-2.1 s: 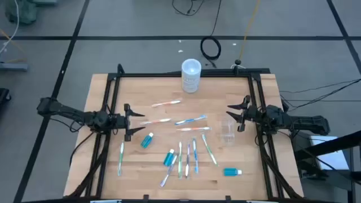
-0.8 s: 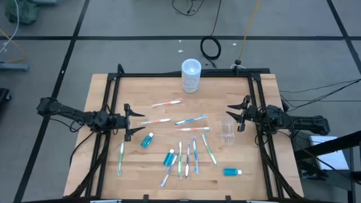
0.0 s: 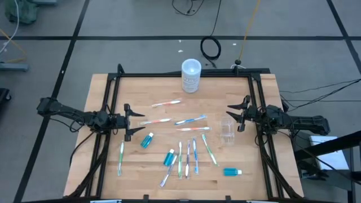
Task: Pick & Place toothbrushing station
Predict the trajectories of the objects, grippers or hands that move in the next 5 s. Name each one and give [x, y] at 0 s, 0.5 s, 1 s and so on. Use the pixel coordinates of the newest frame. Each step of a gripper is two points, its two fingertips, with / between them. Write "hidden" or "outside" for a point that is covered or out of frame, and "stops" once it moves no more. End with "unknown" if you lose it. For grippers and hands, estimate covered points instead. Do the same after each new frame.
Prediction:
robot's left gripper: [145, 117]/[146, 128] [145, 117]/[146, 128] [145, 117]/[146, 128] [145, 117]/[146, 128] [145, 117]/[146, 128] [145, 117]/[146, 128] [145, 117]/[146, 128] [145, 117]/[146, 128] [145, 117]/[146, 128] [145, 117]/[145, 128] [145, 132]/[140, 140]
robot's right gripper: [226, 112]/[227, 107] [226, 112]/[227, 107] [226, 112]/[227, 107] [226, 112]/[227, 107] [226, 112]/[227, 107] [226, 112]/[227, 107] [226, 112]/[227, 107] [226, 112]/[227, 107] [226, 112]/[227, 108] [226, 113]/[227, 108] [236, 108]/[236, 103]

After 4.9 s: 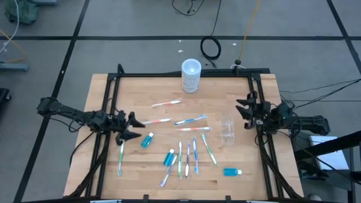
orange wrapped toothbrush: [166, 103] [166, 103] [166, 103] [166, 103] [166, 103] [166, 103] [166, 103] [166, 104] [168, 104] [172, 103] [179, 97]
robot's left gripper: [145, 128]/[141, 137] [143, 138]/[137, 143] [143, 135]/[136, 144] [141, 119]/[140, 131] [139, 119]/[138, 132] [136, 88]/[142, 97] [149, 96]/[154, 103] [151, 100]/[155, 108] [155, 106]/[157, 110] [160, 106]/[160, 107] [169, 100]/[169, 101]
robot's right gripper: [235, 107]/[235, 102] [229, 106]/[229, 101] [220, 112]/[220, 107] [228, 97]/[231, 92] [228, 95]/[231, 90] [227, 95]/[230, 91] [225, 92]/[229, 88] [221, 93]/[226, 86] [220, 93]/[226, 86] [220, 93]/[226, 86] [208, 102]/[210, 94]

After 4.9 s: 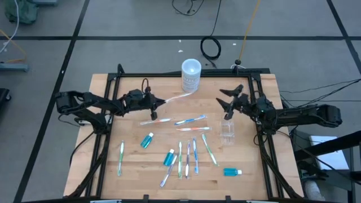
orange wrapped toothbrush: [178, 98] [186, 95] [190, 101] [191, 103] [192, 104] [197, 101] [206, 102] [215, 104] [222, 107] [222, 108] [222, 111]
robot's left gripper: [166, 101]/[167, 102] [174, 98]/[174, 99] [179, 103]/[179, 105] [179, 104]/[179, 105] [179, 103]/[179, 105] [176, 93]/[179, 100] [165, 85]/[169, 91] [167, 87]/[170, 92] stops
robot's right gripper: [215, 98]/[218, 91] [186, 111]/[188, 103] [181, 107]/[182, 100] [182, 103]/[182, 102] [182, 103]/[182, 103] [188, 99]/[188, 99] [203, 89]/[204, 89] [217, 97]/[217, 97] [215, 98]/[215, 98] [213, 101]/[213, 100] [213, 100]/[215, 96]

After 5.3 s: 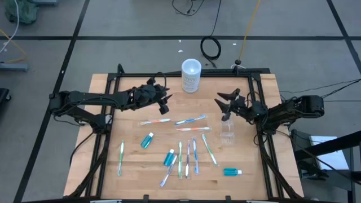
small teal mouthwash bottle: [147, 140] [147, 140] [147, 140] [147, 140] [147, 140] hidden hidden hidden [165, 138] stops
robot's left gripper: [170, 90]/[173, 95] [170, 105]/[172, 110] [164, 120]/[165, 125] [154, 132]/[157, 136] [148, 138]/[152, 142] [146, 135]/[151, 141] [142, 139]/[148, 147] [148, 141]/[151, 145] [168, 131]/[170, 137] [164, 133]/[165, 140] [165, 135]/[164, 143]
robot's right gripper: [214, 99]/[217, 94] [220, 98]/[221, 92] [223, 97]/[226, 90] [224, 92]/[228, 85] [226, 85]/[231, 79] [226, 85]/[230, 79] [224, 86]/[228, 80] [223, 86]/[227, 80] [223, 86]/[227, 80] [220, 88]/[223, 82] [217, 90]/[219, 84]

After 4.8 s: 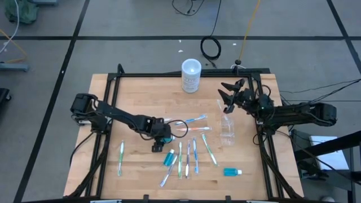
small teal mouthwash bottle: [166, 139] [167, 139] [181, 125] [193, 107] [194, 108] [195, 109] [195, 109] [196, 107] [210, 111] [227, 115] [229, 119]
robot's left gripper: [165, 134]/[165, 143] [165, 134]/[165, 139] [181, 121]/[181, 127] [194, 104]/[194, 111] [195, 106]/[195, 112] [195, 108]/[195, 114] [195, 107]/[195, 114] [195, 104]/[196, 115] [193, 102]/[194, 114] stops
robot's right gripper: [218, 89]/[221, 83] [217, 90]/[219, 84] [214, 98]/[215, 91] [212, 101]/[213, 95] [200, 111]/[199, 102] [195, 111]/[194, 103] [195, 109]/[194, 105] [195, 106]/[194, 103] [207, 113]/[207, 110] [225, 113]/[225, 110] [226, 113]/[226, 110]

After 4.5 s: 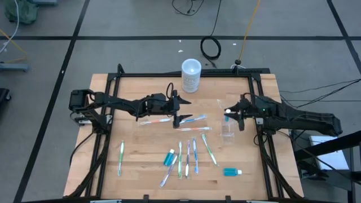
small teal mouthwash bottle: [227, 115] [229, 119] [230, 123] [230, 126] [229, 129] stops
robot's left gripper: [191, 104]/[192, 115] [191, 104]/[192, 115] [191, 104]/[192, 115] [191, 104]/[192, 115] [191, 104]/[192, 115] [189, 106]/[190, 117] [188, 108]/[189, 118] [186, 114]/[187, 123] [183, 115]/[184, 122] [182, 121]/[184, 126] [185, 122]/[185, 122]
robot's right gripper: [225, 113]/[225, 110] [226, 113]/[226, 110] [227, 123]/[227, 120] [227, 126]/[226, 123] [223, 119]/[223, 114] [221, 103]/[222, 97] [219, 88]/[222, 83] [210, 96]/[212, 91] [209, 111]/[208, 106] [207, 117]/[207, 112] [206, 117]/[206, 112]

